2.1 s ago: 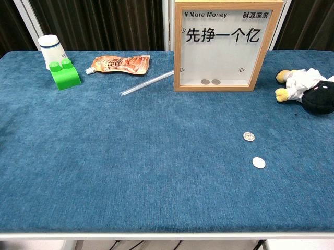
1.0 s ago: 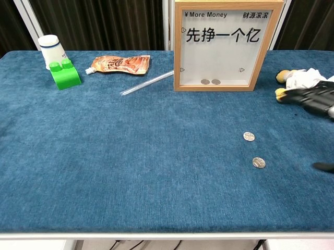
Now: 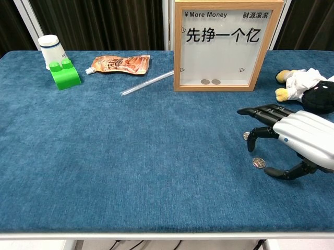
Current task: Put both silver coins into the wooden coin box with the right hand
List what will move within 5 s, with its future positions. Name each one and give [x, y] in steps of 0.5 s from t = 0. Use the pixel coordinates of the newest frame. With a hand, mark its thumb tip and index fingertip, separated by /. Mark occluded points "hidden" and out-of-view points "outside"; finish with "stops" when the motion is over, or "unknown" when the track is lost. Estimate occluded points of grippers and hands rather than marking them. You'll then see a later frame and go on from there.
silver coin: [259, 162] [259, 162] [259, 162] [259, 162] [259, 161] [258, 160] [257, 159] [257, 160] [256, 158] [257, 145] [266, 115]
black and white robot hand: [265, 170]/[251, 151] [266, 168]/[255, 157] [267, 168]/[257, 159] [268, 169]/[255, 160] [266, 168]/[255, 161] [263, 166]/[254, 160] [257, 162]/[253, 158] [256, 162]/[254, 158] [255, 160]/[253, 157] [258, 147]/[255, 144] [267, 117]/[264, 113]

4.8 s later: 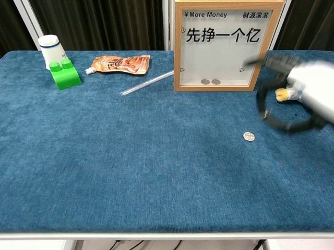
silver coin: [266, 115] hidden hidden hidden hidden hidden hidden [212, 80] stops
black and white robot hand: [267, 117]/[264, 113] outside outside [236, 0]/[233, 0] [234, 0]/[232, 0] [234, 0]/[232, 0] [233, 1]/[231, 0] [235, 1]/[232, 0] outside outside [315, 141]/[333, 121]

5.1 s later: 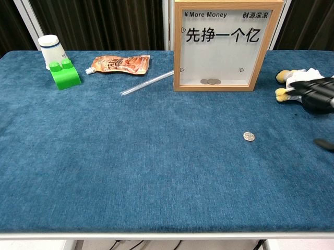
silver coin: [249, 136] [249, 136] [249, 136] [249, 136] [250, 136] [252, 136] [253, 136] [253, 135] [254, 135] [255, 133] [261, 90]
black and white robot hand: [315, 141]/[333, 121] [279, 143]/[266, 129] [265, 146]/[251, 134] [261, 147]/[246, 133] [260, 146]/[246, 135] [259, 143]/[249, 137] [255, 138]/[250, 136] [254, 136]/[252, 135] [255, 135]/[252, 133] [256, 133]/[254, 131] [262, 91]/[259, 87]

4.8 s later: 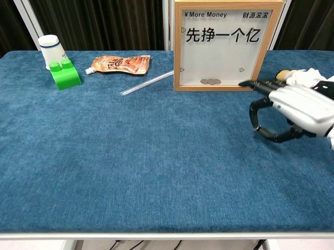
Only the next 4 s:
silver coin: [257, 129] [267, 32] hidden hidden hidden hidden hidden [230, 75] [239, 76]
black and white robot hand: [258, 129]/[256, 127] [268, 34]/[265, 28] outside [236, 0]/[234, 0] [235, 0]/[233, 0] [235, 0]/[232, 0] [236, 0]/[232, 0] [236, 0]/[232, 0] outside

